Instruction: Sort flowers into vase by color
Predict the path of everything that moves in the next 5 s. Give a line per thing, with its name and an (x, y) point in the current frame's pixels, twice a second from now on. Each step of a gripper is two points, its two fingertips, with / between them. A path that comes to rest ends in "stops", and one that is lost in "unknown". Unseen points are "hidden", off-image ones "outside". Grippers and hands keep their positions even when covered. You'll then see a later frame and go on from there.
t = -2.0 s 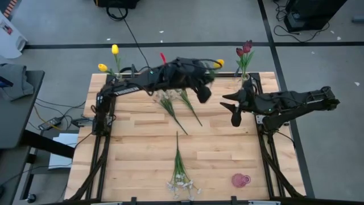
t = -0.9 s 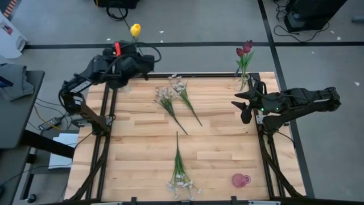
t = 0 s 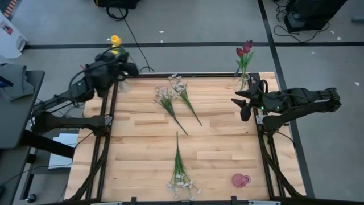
yellow tulip: (121, 58) (119, 63) (119, 63) (118, 61) (118, 64) (118, 68) (119, 70) (119, 73) (121, 72) (123, 69) (123, 68)
robot's left gripper: (128, 52)/(128, 52) (119, 58)/(119, 58) (120, 56)/(120, 56) (113, 53)/(113, 53) (115, 59)/(115, 59) (112, 63)/(112, 63) (112, 65)/(116, 64) (108, 64)/(122, 64) (97, 55)/(111, 55) (161, 91)/(167, 89) (173, 112)/(182, 110)
robot's right gripper: (232, 99)/(236, 93) (233, 94)/(237, 88) (233, 91)/(238, 86) (234, 91)/(238, 85) (234, 90)/(239, 85) (234, 89)/(239, 84) (234, 90)/(239, 84) (234, 89)/(239, 84) (237, 88)/(242, 83) (239, 86)/(244, 81) (241, 86)/(245, 81)

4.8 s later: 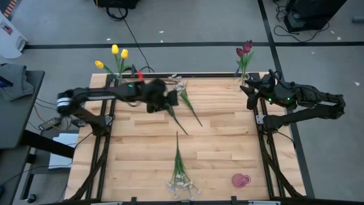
white flower bunch: (169, 106) (169, 106) (169, 106) (169, 106) (165, 108) (177, 108) (195, 96) (217, 87) (225, 81) (230, 83) (233, 84)
robot's left gripper: (170, 108)/(179, 104) (173, 114)/(181, 112) (167, 112)/(175, 110) (168, 114)/(176, 112) (164, 118)/(168, 117) (175, 116)/(176, 116) (195, 105)/(195, 105) (215, 101)/(215, 102) (224, 101)/(224, 101) (228, 101)/(228, 102) (228, 106)/(228, 107)
robot's right gripper: (240, 86)/(245, 81) (242, 87)/(246, 81) (242, 88)/(246, 82) (242, 88)/(246, 83) (244, 88)/(248, 82) (245, 88)/(248, 82) (243, 91)/(245, 86) (227, 107)/(229, 102) (230, 98)/(231, 93) (227, 96)/(228, 91) (230, 97)/(230, 92)

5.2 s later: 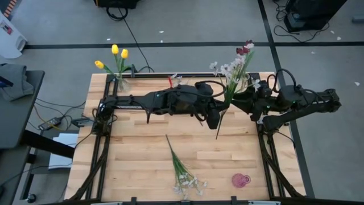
white flower bunch: (234, 83) (233, 82) (232, 80) (233, 81) (234, 81) (234, 83) (234, 83) (239, 85) (247, 93) (253, 97) (257, 95)
robot's left gripper: (228, 104)/(228, 105) (228, 103)/(228, 104) (228, 102)/(228, 102) (232, 109)/(232, 109) (229, 102)/(229, 103) (229, 104)/(229, 104) (229, 104)/(231, 107) (212, 112)/(215, 121) (208, 118)/(208, 131) (184, 95)/(189, 107) (156, 104)/(162, 114)
robot's right gripper: (231, 101)/(230, 95) (234, 99)/(231, 93) (230, 101)/(227, 94) (228, 100)/(226, 95) (230, 101)/(228, 96) (230, 99)/(229, 96) (229, 98)/(229, 97) (233, 96)/(233, 96) (245, 109)/(245, 109) (251, 111)/(250, 111) (253, 111)/(253, 111)

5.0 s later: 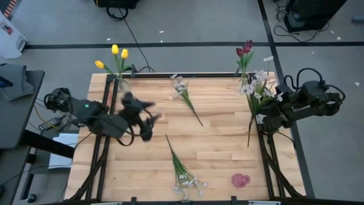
white flower bunch: (257, 95) (249, 103) (258, 132) (277, 141) (282, 137) (281, 136) (279, 140) (276, 144) (271, 151) (265, 160) (259, 170)
robot's left gripper: (156, 104)/(162, 114) (167, 126)/(168, 135) (164, 122)/(164, 128) (163, 119)/(163, 125) (163, 118)/(163, 124) (162, 117)/(163, 123) (162, 117)/(163, 122) stops
robot's right gripper: (253, 111)/(253, 111) (246, 117)/(246, 117) (249, 142)/(249, 142) (264, 153)/(264, 153) (268, 147)/(268, 147) (267, 146)/(267, 145) (265, 152)/(264, 152) (263, 154)/(263, 154) (260, 159)/(260, 158) (259, 168)/(256, 165) (262, 174)/(252, 166)

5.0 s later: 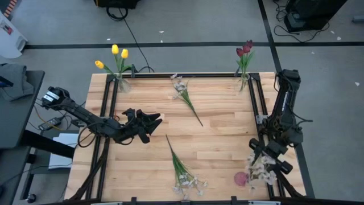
robot's left gripper: (161, 115)/(163, 120) (160, 114)/(162, 119) (160, 114)/(162, 119) (164, 110)/(167, 116) (191, 110)/(195, 109) (195, 109)/(201, 106) (187, 97)/(194, 95) (188, 109)/(194, 107) (185, 106)/(192, 104) (186, 106)/(192, 104) (186, 106)/(187, 106)
robot's right gripper: (262, 174)/(252, 166) (268, 171)/(255, 162) (276, 145)/(263, 135) (257, 104)/(255, 92) (258, 90)/(257, 80) (262, 82)/(262, 72) (270, 64)/(269, 55) (275, 55)/(274, 47) (292, 33)/(285, 30) (287, 35)/(283, 32) (288, 33)/(285, 30)

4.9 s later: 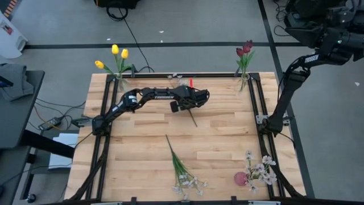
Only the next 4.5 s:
white flower bunch: (183, 96) (184, 97) (208, 93) (209, 90) (210, 88) (211, 86) (229, 86) (244, 104) (232, 114) (222, 122)
robot's left gripper: (185, 106)/(188, 105) (187, 108)/(187, 108) (208, 103)/(208, 103) (214, 101)/(215, 101) (202, 103)/(203, 103) (205, 102)/(205, 103) (219, 107)/(219, 107) (233, 125)/(233, 125) (228, 136)/(229, 137) (222, 143)/(222, 143)
robot's right gripper: (288, 33)/(284, 31) (288, 33)/(285, 30) (286, 40)/(285, 33) (281, 77)/(278, 65) (295, 128)/(284, 118) (298, 156)/(285, 149) (263, 153)/(255, 146) (241, 130)/(238, 122) (236, 121)/(234, 115) (238, 116)/(236, 112)

